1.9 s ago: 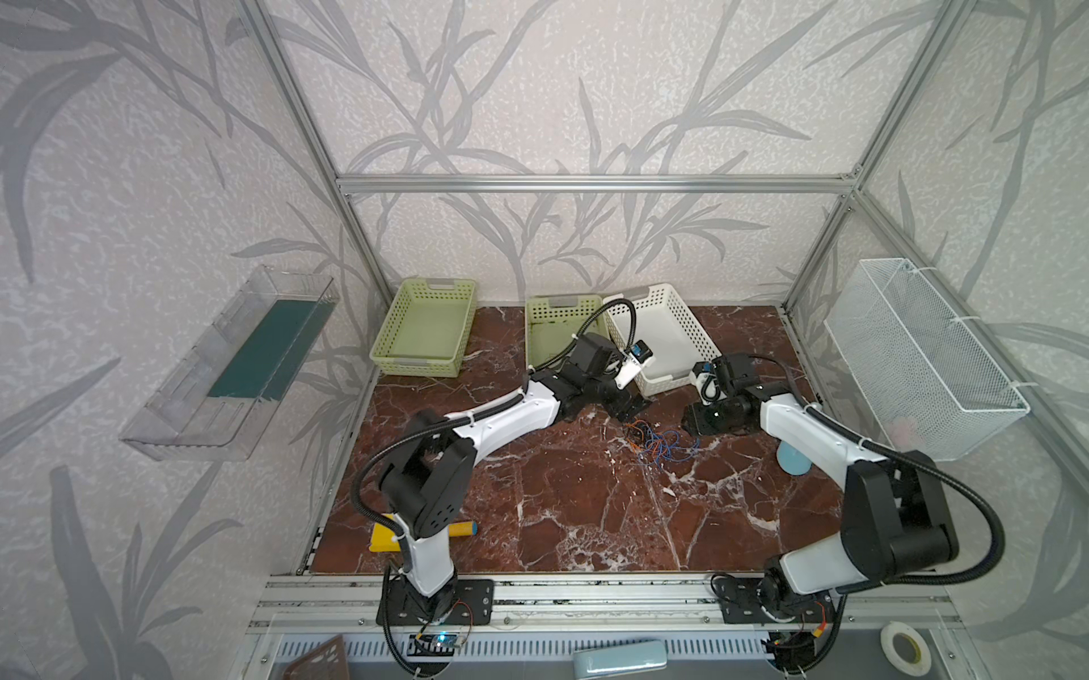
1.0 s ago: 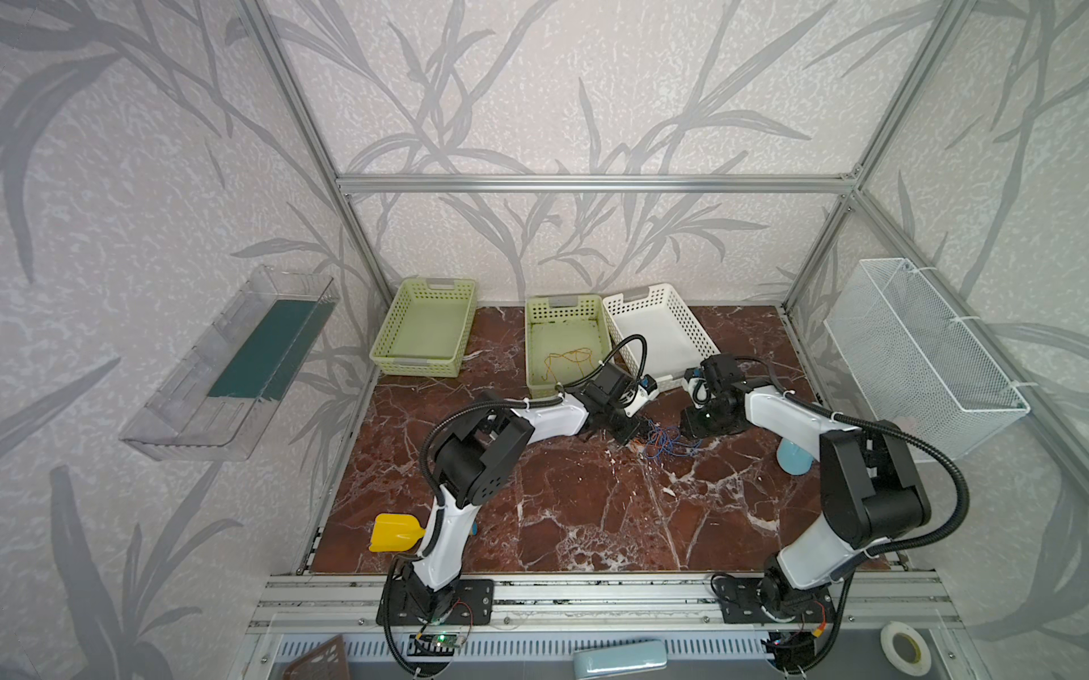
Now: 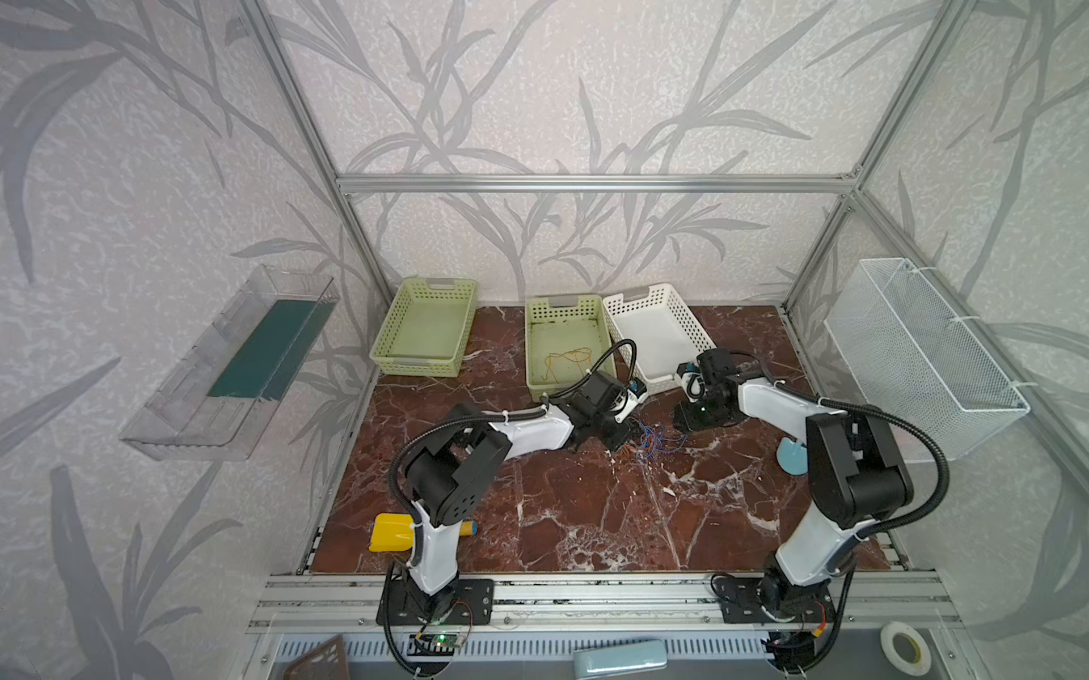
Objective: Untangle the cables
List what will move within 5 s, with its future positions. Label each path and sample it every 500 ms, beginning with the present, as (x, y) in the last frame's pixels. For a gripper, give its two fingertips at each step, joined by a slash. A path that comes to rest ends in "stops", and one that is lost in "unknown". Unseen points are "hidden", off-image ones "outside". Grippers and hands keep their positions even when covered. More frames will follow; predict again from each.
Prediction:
blue cable: (660, 437) (660, 435) (660, 411) (665, 405) (666, 408) (664, 407) (715, 406) (724, 402) (711, 382) (693, 355) (679, 330)
blue cable: (648, 442) (648, 442) (631, 418) (624, 415) (629, 422) stops
orange cable: (633, 449) (631, 449) (601, 431) (578, 419) (575, 415) (567, 419) (544, 423) (542, 420) (550, 420) hidden hidden
black cable: (631, 440) (631, 440) (596, 425) (567, 413) (559, 411) (551, 418) (526, 423) (527, 421) hidden hidden hidden
robot's left gripper: (629, 428)/(630, 429) (629, 428)/(629, 428) (590, 411)/(591, 412) (557, 403)/(557, 404) (544, 400)/(544, 400) (538, 410)/(539, 410) (515, 408)/(516, 408) (517, 411)/(519, 412) (541, 400)/(562, 409) (600, 372)/(619, 388) (618, 381)/(636, 395)
robot's right gripper: (675, 426)/(693, 421) (680, 416)/(683, 415) (724, 395)/(726, 395) (753, 403)/(755, 404) (750, 411)/(751, 412) (742, 401)/(743, 401) (774, 396)/(776, 396) (761, 393)/(763, 393) (738, 350)/(740, 350) (721, 306)/(723, 305) (718, 270)/(720, 269)

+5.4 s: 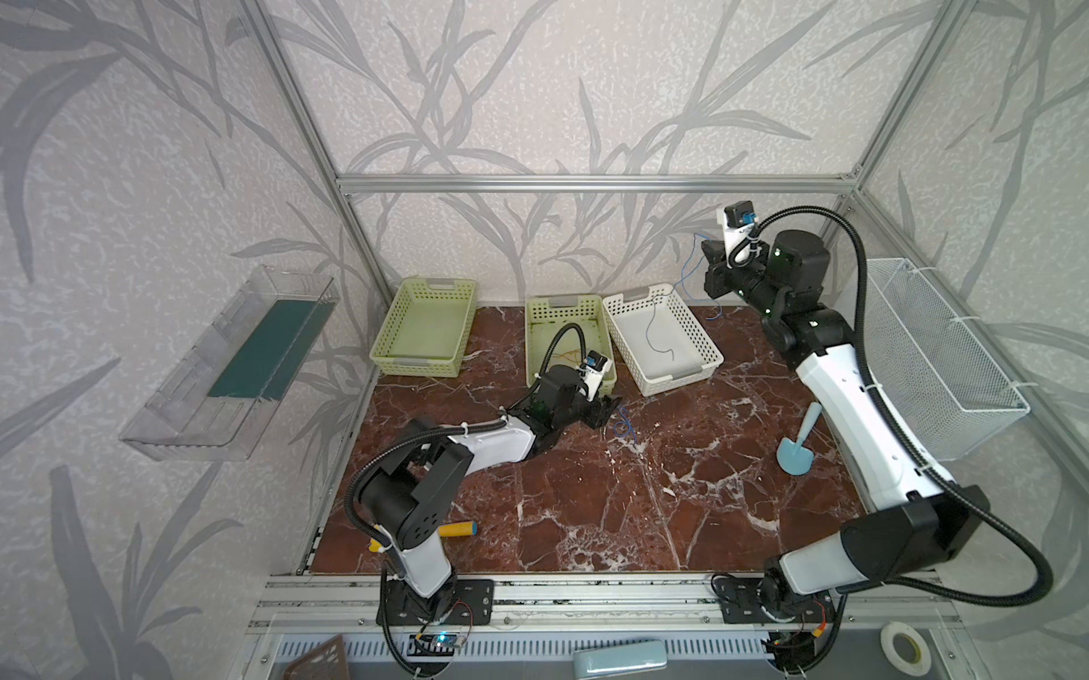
blue cable: (667, 309) (647, 331) stops
blue cable: (624, 425) (624, 425) (624, 425) (624, 425) (630, 411) (644, 377) (659, 343) (659, 358) stops
orange cable: hidden hidden hidden hidden (535, 421) (534, 420) (533, 418) (537, 420) (542, 420) (582, 432) (589, 432)
black cable: hidden hidden hidden hidden (528, 419) (524, 417) (521, 415) (529, 418) (536, 418) (577, 423) (578, 423)
robot's left gripper: (603, 386)/(621, 399) (591, 383)/(610, 396) (575, 385)/(595, 398) (543, 375)/(565, 383) (522, 371)/(547, 378) (511, 374)/(535, 379) (489, 392)/(511, 391) (502, 410)/(523, 409) (529, 413)/(533, 413) (566, 424)/(567, 424) (572, 425)/(572, 425)
robot's right gripper: (703, 244)/(704, 243) (669, 286)/(671, 285) (654, 318)/(676, 310) (626, 371)/(647, 358) (617, 418)/(631, 409) (623, 417)/(624, 416) (667, 331)/(669, 331) (657, 348)/(668, 345) (664, 351)/(686, 346) (623, 410)/(641, 401) (606, 438)/(621, 433)

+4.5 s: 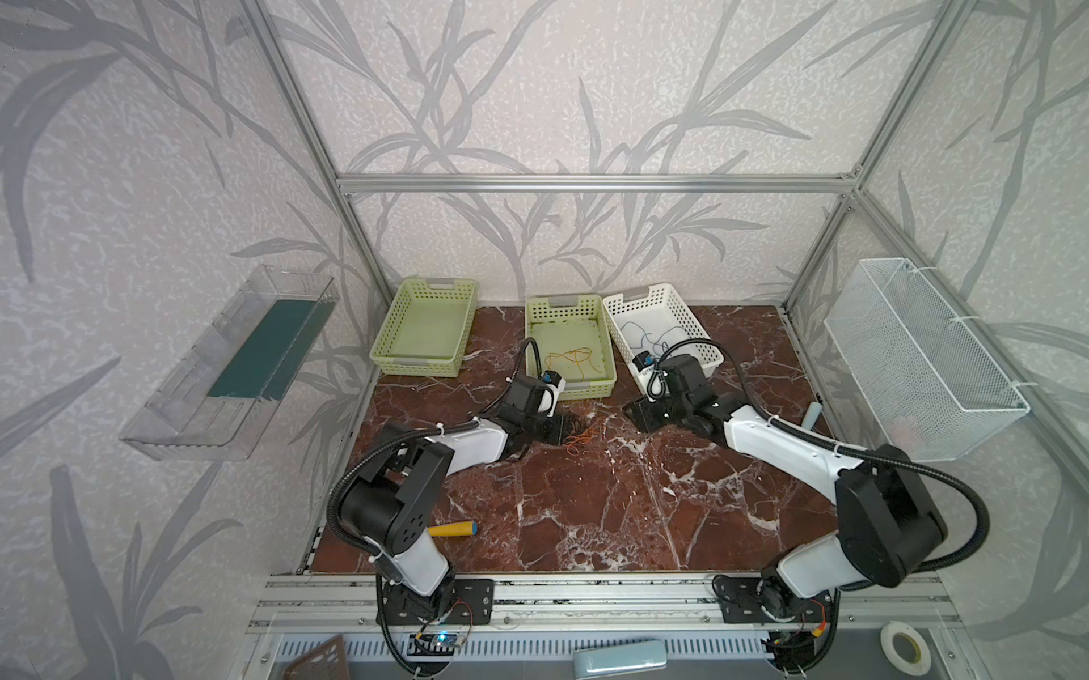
orange cable: (582, 432) (589, 432) (589, 430) (626, 408) (660, 405) (657, 407) (654, 409) (651, 411) (647, 409) (642, 405) (638, 399)
black cable: (577, 423) (578, 423) (580, 423) (575, 418) (567, 418) (572, 420) (578, 422) (584, 424) (595, 428) (609, 425) (618, 420)
robot's left gripper: (566, 424)/(567, 424) (572, 425)/(572, 425) (573, 424)/(574, 424) (557, 411)/(557, 411) (539, 408)/(539, 408) (536, 411)/(536, 411) (558, 418)/(559, 419) (551, 409)/(570, 415) (573, 408)/(590, 422) (616, 403)/(627, 414) (630, 400)/(634, 403)
robot's right gripper: (623, 410)/(641, 401) (606, 438)/(621, 433) (602, 429)/(606, 427) (654, 399)/(655, 399) (703, 404)/(704, 404) (700, 416)/(701, 416) (677, 411)/(678, 411) (669, 405)/(670, 405) (665, 399)/(666, 399) (656, 391)/(657, 390) (651, 390)/(652, 390)

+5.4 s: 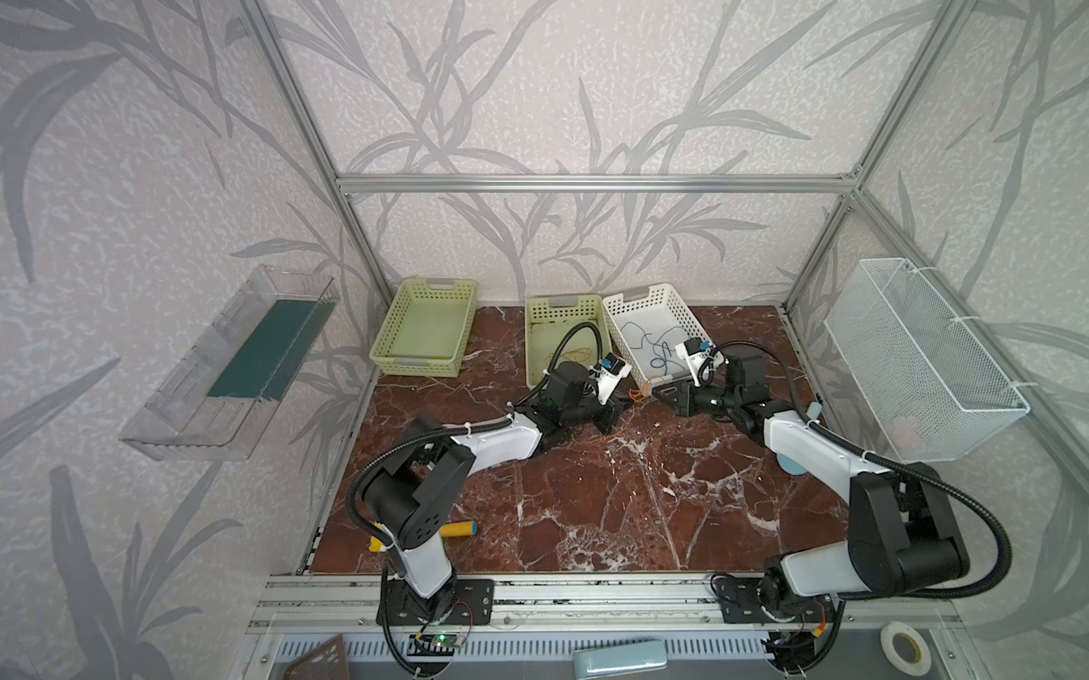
orange cable: (638, 396) (645, 401) (642, 403) (628, 408) (628, 410) (626, 408) (627, 407) (622, 405) (613, 405) stops
robot's left gripper: (634, 402)/(634, 402) (637, 394)/(644, 400) (635, 390)/(645, 399) (611, 390)/(622, 398) (623, 398)/(630, 404) (612, 397)/(621, 404) (616, 404)/(624, 410) (627, 404)/(627, 405) (619, 391)/(619, 391) stops
robot's right gripper: (652, 391)/(653, 391) (645, 394)/(646, 394) (638, 397)/(638, 397) (637, 397)/(638, 396) (636, 397)/(637, 396) (637, 395)/(637, 394) (636, 395)/(637, 394) (634, 396)/(635, 395) (649, 386)/(663, 381) (613, 427)/(627, 413) (607, 409)/(617, 399)

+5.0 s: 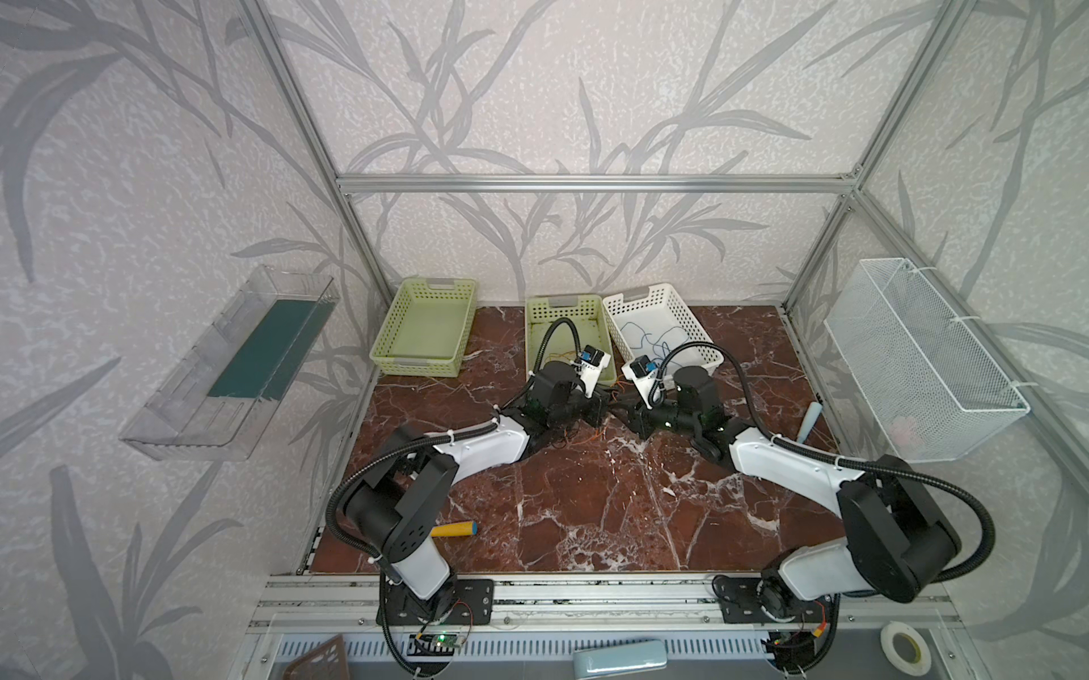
orange cable: (613, 408) (606, 411) (595, 417) (602, 425) (605, 431) (603, 436) (597, 440) (598, 438) (602, 430) (613, 423) (625, 420)
black cable: (601, 415) (595, 416) (583, 419) (589, 423) (581, 427) (571, 429) (560, 430) (558, 427) (557, 415) (546, 407) (522, 417)
robot's left gripper: (617, 392)/(617, 392) (602, 382)/(602, 382) (581, 380)/(581, 380) (626, 399)/(626, 399) (639, 413)/(651, 424) (584, 398)/(602, 408) (559, 409)/(577, 414) (561, 417)/(568, 419) (555, 413)/(555, 413) (532, 390)/(532, 390) (510, 397)/(510, 397)
robot's right gripper: (607, 407)/(615, 399) (657, 385)/(658, 384) (708, 378)/(710, 378) (748, 376)/(749, 377) (750, 390)/(781, 396) (652, 420)/(675, 410) (604, 448)/(624, 436) (598, 447)/(613, 440) (610, 436)/(611, 435) (672, 408)/(674, 408) (721, 394)/(722, 394)

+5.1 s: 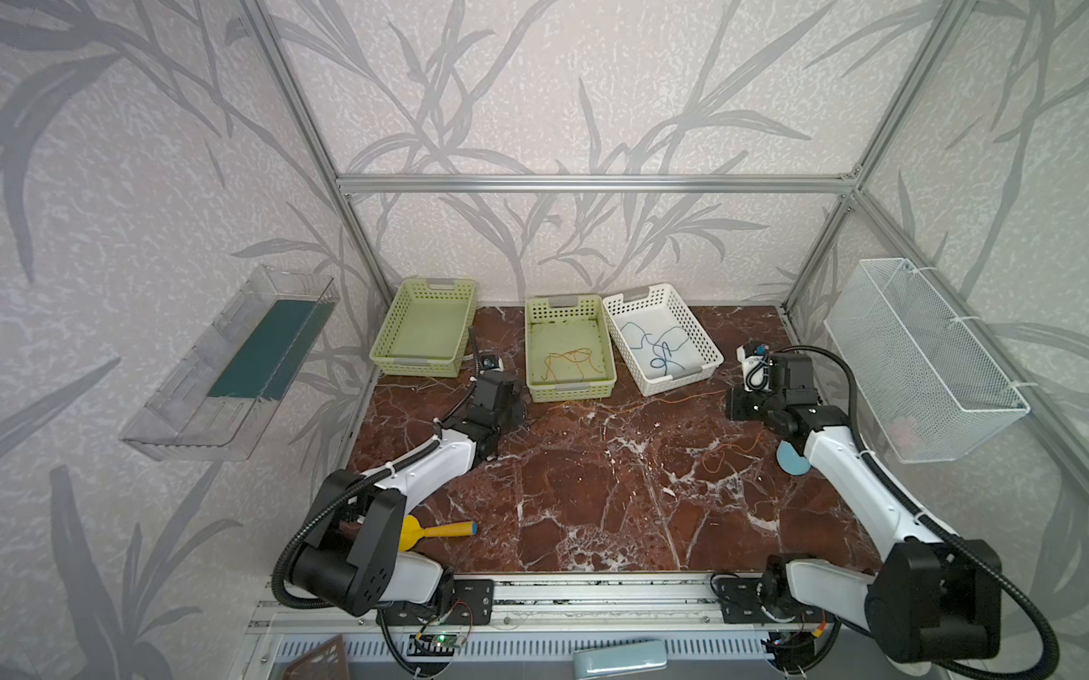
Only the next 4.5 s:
orange cable: (626, 420) (633, 420) (643, 420) (613, 371) (555, 280) (543, 296) (560, 333) (561, 299) (571, 332) (573, 350)
black cable: (519, 418) (512, 422) (505, 423) (528, 425) (529, 427) (539, 432) stops
robot's left gripper: (508, 398)/(508, 398) (498, 406)/(498, 406) (498, 409)/(498, 409) (529, 414)/(529, 414) (536, 417)/(536, 417) (553, 421)/(553, 421) stops
robot's right gripper: (725, 394)/(727, 394) (738, 384)/(740, 384) (740, 381)/(741, 381) (650, 323)/(651, 322) (593, 227)/(595, 226) (554, 252)/(555, 250) (568, 310)/(569, 309) (588, 256)/(590, 255) (586, 265)/(587, 264) (563, 318)/(572, 311)

